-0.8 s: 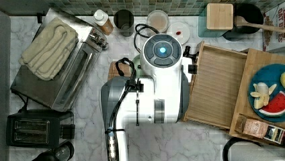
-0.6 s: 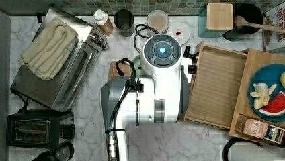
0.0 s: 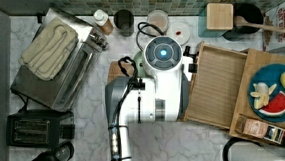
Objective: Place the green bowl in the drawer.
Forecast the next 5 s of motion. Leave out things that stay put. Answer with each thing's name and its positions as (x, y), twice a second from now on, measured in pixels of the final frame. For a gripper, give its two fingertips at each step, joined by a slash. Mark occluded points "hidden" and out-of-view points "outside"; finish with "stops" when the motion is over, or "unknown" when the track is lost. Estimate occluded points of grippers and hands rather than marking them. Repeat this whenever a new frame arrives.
green bowl: (147, 63) (157, 64) (182, 67) (209, 69) (224, 61) (225, 62) (228, 68) (220, 78) (212, 87) (216, 86) (215, 86)
gripper: (159, 77)/(156, 73) (167, 78)/(165, 74) (192, 81)/(190, 77) (213, 85)/(212, 81) (225, 77)/(225, 72) (225, 77)/(225, 73) (223, 83)/(224, 79) (215, 94)/(216, 90) (210, 100)/(211, 96) (213, 100)/(214, 96) (211, 98)/(212, 95)

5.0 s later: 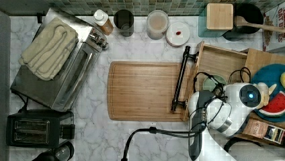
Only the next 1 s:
gripper: (211, 98)/(212, 95) (208, 106)/(212, 95) (206, 109)/(213, 93)

